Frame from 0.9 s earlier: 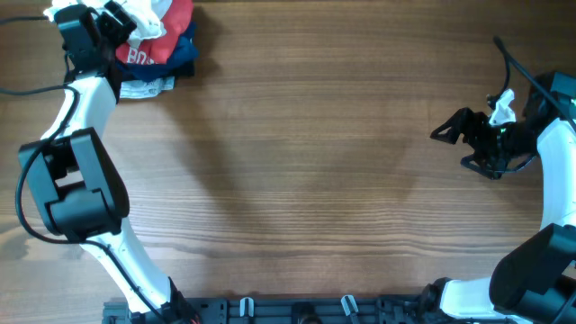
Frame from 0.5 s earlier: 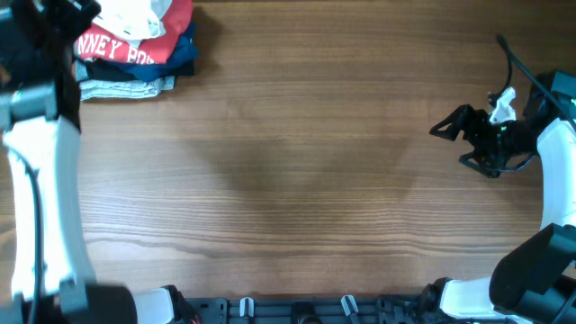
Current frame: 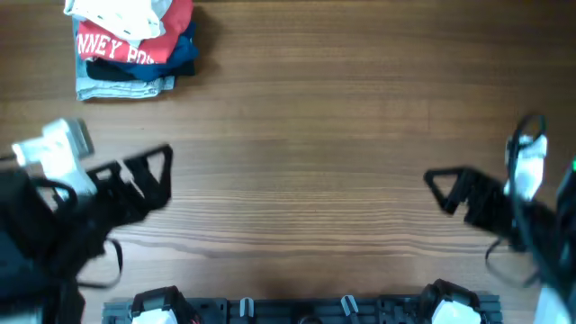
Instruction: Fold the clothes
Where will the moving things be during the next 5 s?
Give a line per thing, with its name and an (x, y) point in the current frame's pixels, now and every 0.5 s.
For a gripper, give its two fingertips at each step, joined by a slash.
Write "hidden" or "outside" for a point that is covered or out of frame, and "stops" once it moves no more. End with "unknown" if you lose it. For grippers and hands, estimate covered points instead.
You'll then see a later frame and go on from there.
robot's left gripper: (118, 157)/(165, 142) (177, 251)/(225, 275) (167, 244)/(218, 271) (167, 244)/(218, 270) (166, 243)/(218, 270) (166, 243)/(218, 270) (166, 243)/(218, 270) (167, 240)/(218, 267) (181, 155)/(230, 182) (158, 162)/(207, 170) (171, 168)/(219, 180)
robot's right gripper: (430, 173)/(467, 188) (384, 275)/(418, 252) (410, 236)/(453, 233) (421, 228)/(467, 232) (406, 171)/(457, 160) (406, 164)/(452, 159) (403, 168)/(449, 164) stops

